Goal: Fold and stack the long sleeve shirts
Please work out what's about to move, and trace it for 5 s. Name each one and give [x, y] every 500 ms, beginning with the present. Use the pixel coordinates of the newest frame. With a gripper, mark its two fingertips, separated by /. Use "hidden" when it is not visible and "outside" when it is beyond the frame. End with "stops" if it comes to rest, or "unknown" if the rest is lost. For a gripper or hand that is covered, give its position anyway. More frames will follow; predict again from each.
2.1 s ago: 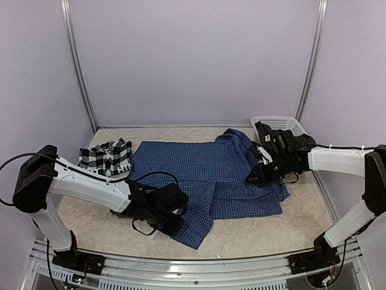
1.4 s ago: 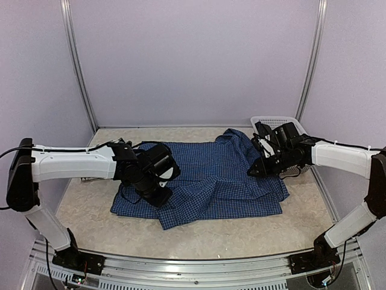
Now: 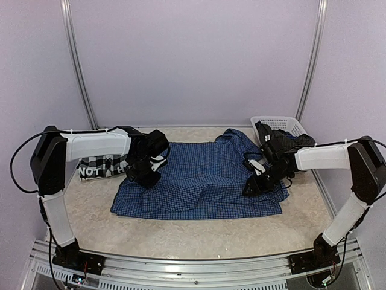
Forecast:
robot's left gripper: [148, 187]/[149, 188] [143, 177]/[151, 184] [164, 190]/[174, 204] [164, 207]/[169, 216] [163, 208]/[166, 213] stops
robot's right gripper: [244, 194]/[250, 193] [249, 186]/[255, 185] [244, 188]/[251, 186] [253, 199]/[262, 200] [253, 198]/[260, 200] [253, 200]/[260, 202] [251, 199]/[258, 202] [249, 193]/[255, 196] [248, 193]/[254, 196] [248, 195]/[252, 198] [246, 192]/[250, 195]

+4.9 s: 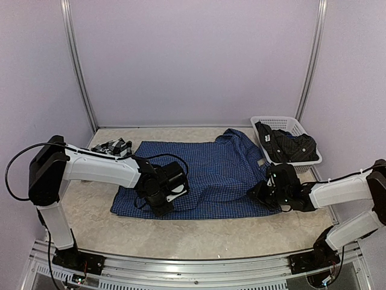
blue checked long sleeve shirt: [202, 179] [202, 179] [202, 179] [202, 179] [202, 179] [202, 179] [202, 179] [201, 179] [202, 184] [204, 195] [203, 202]
robot's left gripper: [162, 206]/[165, 211] [161, 207]/[164, 212] [161, 211]/[161, 211] [155, 203]/[159, 210] [152, 203]/[154, 207] [154, 204]/[156, 208] [160, 199]/[164, 202] [151, 204]/[154, 207] [155, 212]/[158, 214] [159, 233]/[162, 236] [147, 226]/[156, 230]
robot's right gripper: [247, 192]/[251, 195] [245, 195]/[247, 197] [248, 192]/[248, 192] [251, 194]/[252, 194] [253, 198]/[254, 199] [249, 197]/[260, 202] [239, 191]/[250, 193] [250, 196]/[261, 198] [255, 202]/[266, 204] [263, 215]/[275, 218] [267, 201]/[280, 205]

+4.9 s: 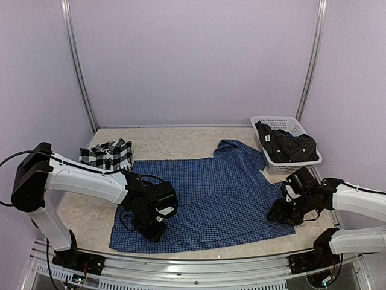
robot's left gripper: [153, 238]/[158, 241] [145, 184]/[161, 188] [140, 151]/[155, 150] [144, 153]/[158, 155] [141, 157]/[154, 161] [138, 153]/[152, 158] [136, 157]/[149, 161] [139, 159]/[144, 161] [141, 161]/[141, 161] [141, 149]/[141, 149] [134, 150]/[134, 150]
robot's right gripper: [267, 217]/[280, 220] [250, 174]/[264, 175] [233, 142]/[247, 142] [226, 144]/[238, 143] [227, 144]/[239, 141] [232, 140]/[244, 136] [231, 146]/[241, 143] [234, 147]/[238, 145] [236, 144]/[236, 144] [243, 117]/[243, 117] [243, 122]/[243, 122]

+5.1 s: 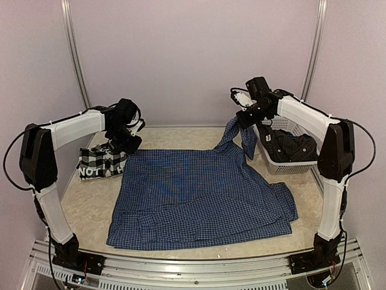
blue checked long sleeve shirt: [200, 196] [200, 200] [199, 209] [200, 213] [201, 214] [201, 214] [202, 215] [202, 214] [199, 212] [197, 210] [197, 210]
robot's left gripper: [134, 151]/[134, 151] [134, 161]/[134, 161] [135, 172]/[135, 172] [140, 178]/[140, 178] [136, 185]/[138, 187] [126, 180]/[142, 197] [132, 182]/[149, 200] [127, 185]/[144, 199] [118, 180]/[137, 192] stops
robot's right gripper: [240, 122]/[240, 122] [248, 145]/[248, 145] [265, 168]/[265, 168] [274, 193]/[275, 193] [272, 204]/[272, 204] [264, 211]/[266, 210] [241, 198]/[261, 191] [241, 170]/[254, 170] [245, 169]/[245, 169] [232, 156]/[243, 155] [223, 171]/[234, 166]

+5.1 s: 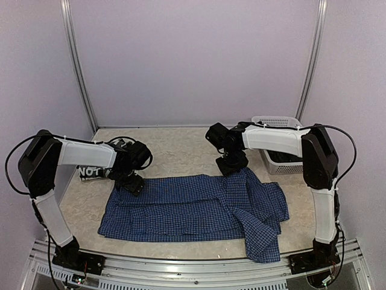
robot's left gripper: [119, 179]/[137, 191] [119, 179]/[137, 191] [119, 179]/[137, 191] [119, 179]/[137, 191] [118, 179]/[136, 190] [117, 177]/[136, 190] [116, 173]/[135, 185] [127, 167]/[147, 180] [140, 164]/[160, 178] [140, 161]/[161, 175] [147, 161]/[168, 175]
robot's right gripper: [226, 173]/[237, 168] [238, 173]/[243, 170] [258, 171]/[258, 171] [262, 171]/[262, 171] [264, 168]/[266, 167] [263, 164]/[272, 161] [245, 190]/[257, 185] [244, 218]/[257, 212] [251, 241]/[260, 236] [232, 210]/[232, 210] [216, 189]/[217, 190]

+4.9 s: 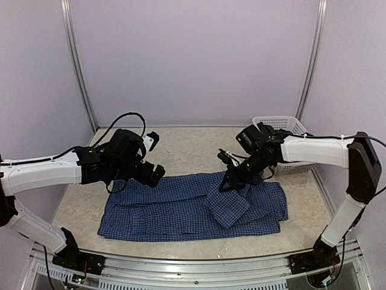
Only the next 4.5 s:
robot's left gripper: [143, 161]/[165, 173] [177, 175]/[194, 199] [201, 185]/[217, 204] [205, 192]/[220, 210] [203, 192]/[218, 210] [208, 196]/[211, 200] [203, 183]/[203, 184] [199, 161]/[199, 161] [191, 137]/[191, 137] [195, 136]/[195, 136]
robot's right gripper: [219, 191]/[220, 191] [202, 178]/[207, 183] [206, 173]/[209, 181] [206, 171]/[209, 179] [206, 169]/[208, 178] [207, 171]/[209, 180] [212, 170]/[216, 181] [231, 151]/[236, 160] [240, 154]/[250, 158] [245, 154]/[256, 157]

